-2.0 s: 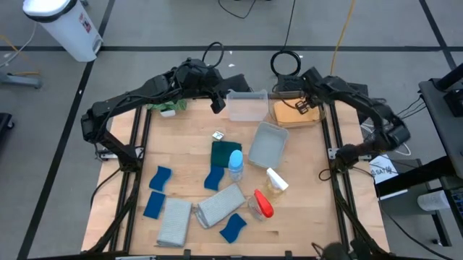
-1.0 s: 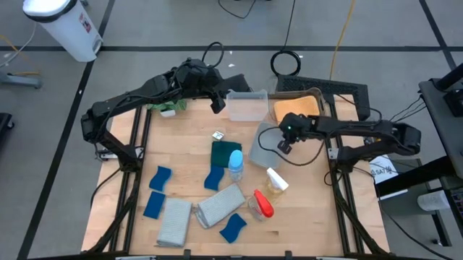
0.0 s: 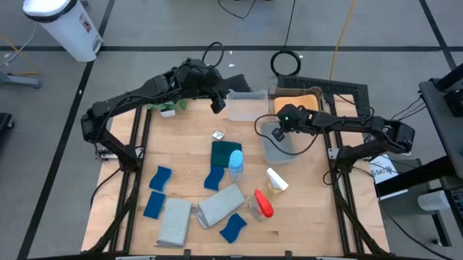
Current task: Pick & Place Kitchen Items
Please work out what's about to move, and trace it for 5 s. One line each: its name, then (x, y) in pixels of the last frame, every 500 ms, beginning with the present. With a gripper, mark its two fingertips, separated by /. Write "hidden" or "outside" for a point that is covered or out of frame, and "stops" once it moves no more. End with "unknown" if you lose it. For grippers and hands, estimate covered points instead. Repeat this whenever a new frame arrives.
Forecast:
dark green cloth: (226, 154) (226, 154) (226, 154) (226, 154) (226, 154) (226, 154) (226, 154) (226, 154) (215, 132) (208, 134) (208, 134)
robot's left gripper: (223, 80)/(229, 91) (223, 80)/(229, 91) (223, 80)/(229, 91) (223, 80)/(229, 91) (220, 89)/(226, 99) (213, 127)/(215, 137) (217, 151)/(216, 162) (221, 144)/(221, 155) (200, 128)/(205, 136) (206, 132)/(211, 141) (204, 139)/(209, 148)
robot's right gripper: (280, 121)/(280, 121) (270, 131)/(270, 131) (265, 128)/(265, 128) (265, 124)/(265, 124) (269, 121)/(269, 121) (276, 122)/(276, 122) (276, 124)/(276, 124) (272, 128)/(272, 128) stops

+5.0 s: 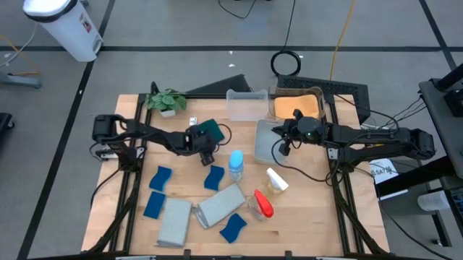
dark green cloth: (208, 134) (208, 134) (211, 132) (219, 117) (225, 110) (228, 111) (229, 112) (231, 116) (244, 110) (270, 97) (285, 95)
robot's left gripper: (204, 139)/(209, 148) (204, 142)/(205, 144) (209, 138)/(209, 139) (216, 118)/(216, 118) (220, 109)/(220, 110) (222, 112)/(222, 112) (223, 113)/(223, 114) (222, 112)/(223, 115) (218, 102)/(222, 113) stops
robot's right gripper: (272, 128)/(272, 128) (272, 128)/(272, 128) (272, 128)/(272, 128) (271, 115)/(272, 113) (248, 109)/(252, 95) (230, 118)/(231, 106) (229, 117)/(229, 110) (229, 117)/(229, 117) (245, 108)/(245, 108) (278, 91)/(278, 91) (290, 98)/(290, 98)

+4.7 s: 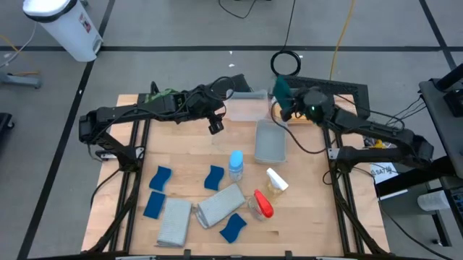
dark green cloth: (283, 92) (286, 96) (289, 100) (292, 103) (296, 104) stops
robot's left gripper: (219, 101)/(224, 112) (220, 101)/(225, 112) (220, 101)/(225, 111) (220, 101)/(225, 112) (219, 101)/(225, 112) (220, 100)/(225, 111) (209, 134)/(209, 146) (178, 174)/(179, 185) (172, 195)/(171, 205) (174, 203)/(172, 212) (176, 204)/(173, 214)
robot's right gripper: (287, 94)/(287, 94) (286, 100)/(286, 100) (291, 104)/(291, 104) (297, 106)/(300, 105) (296, 101)/(308, 98) (294, 99)/(304, 96) (283, 111)/(291, 105) (279, 114)/(285, 107) (277, 119)/(282, 110) stops

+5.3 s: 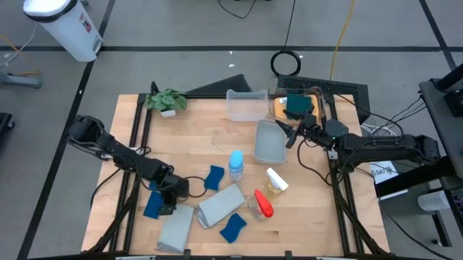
folded grey cloth: (176, 228) (174, 217) (187, 176) (195, 145) (202, 127) (206, 124) (208, 123) (210, 124) (215, 122) (225, 116) (251, 96)
robot's left gripper: (177, 204)/(176, 208) (173, 195)/(173, 195) (179, 163)/(179, 163) (185, 129)/(185, 129) (193, 111)/(193, 112) (200, 110)/(200, 110) (201, 111)/(201, 111) (205, 114)/(205, 115) (208, 115)/(208, 116) (211, 110)/(212, 115) (211, 108)/(212, 113)
robot's right gripper: (277, 118)/(282, 110) (277, 118)/(282, 110) (277, 118)/(282, 110) (277, 118)/(282, 110) (273, 101)/(279, 92) (233, 99)/(236, 89) (216, 114)/(217, 105) (212, 126)/(212, 116) (212, 121)/(213, 118) (223, 110)/(223, 110) (256, 87)/(256, 87)

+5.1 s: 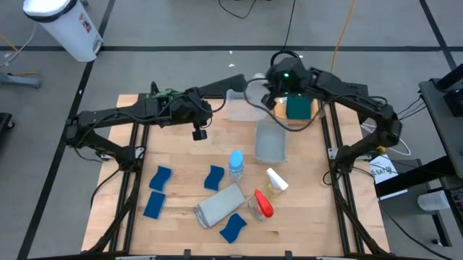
folded grey cloth: (258, 92) (283, 92) (283, 97) (285, 102) (291, 105) stops
robot's left gripper: (212, 109)/(212, 114) (213, 111)/(214, 116) (216, 109)/(217, 114) (216, 109)/(218, 113) (217, 108)/(218, 113) (217, 108)/(218, 113) (217, 108)/(218, 113) (217, 108)/(218, 113) (217, 108)/(218, 113) (218, 111)/(219, 116) (221, 144)/(220, 149)
robot's right gripper: (265, 83)/(265, 83) (303, 84)/(303, 84) (280, 92)/(281, 92) (295, 97)/(295, 97) (309, 100)/(309, 100) (306, 101)/(306, 101) (303, 101)/(303, 100) (304, 100)/(307, 99) (297, 97)/(305, 94) (284, 106)/(289, 103) (281, 117)/(282, 116)

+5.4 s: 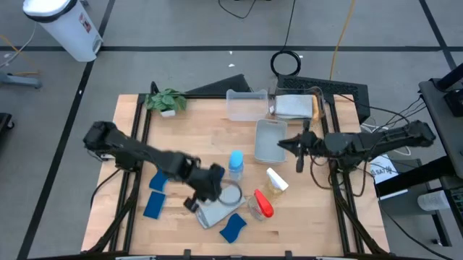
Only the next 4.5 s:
folded grey cloth: (220, 206) (220, 206) (206, 207) (201, 207) (198, 206) (196, 206) (196, 206) (196, 206) (198, 197) (199, 190)
spray can with blue cap: (236, 165) (236, 165) (236, 165) (236, 164) (237, 162) (237, 157) (239, 148) (237, 149) stops
blue sponge: (214, 178) (214, 178) (201, 173) (197, 172) (194, 171) stops
robot's left gripper: (218, 192)/(215, 196) (220, 201)/(217, 205) (204, 199)/(204, 203) (201, 195)/(201, 200) (210, 176)/(209, 188) (205, 175)/(202, 188) (202, 179)/(200, 192) (202, 183)/(199, 190) (201, 182)/(201, 183) (209, 163)/(208, 164)
robot's right gripper: (278, 142)/(278, 141) (278, 156)/(278, 156) stops

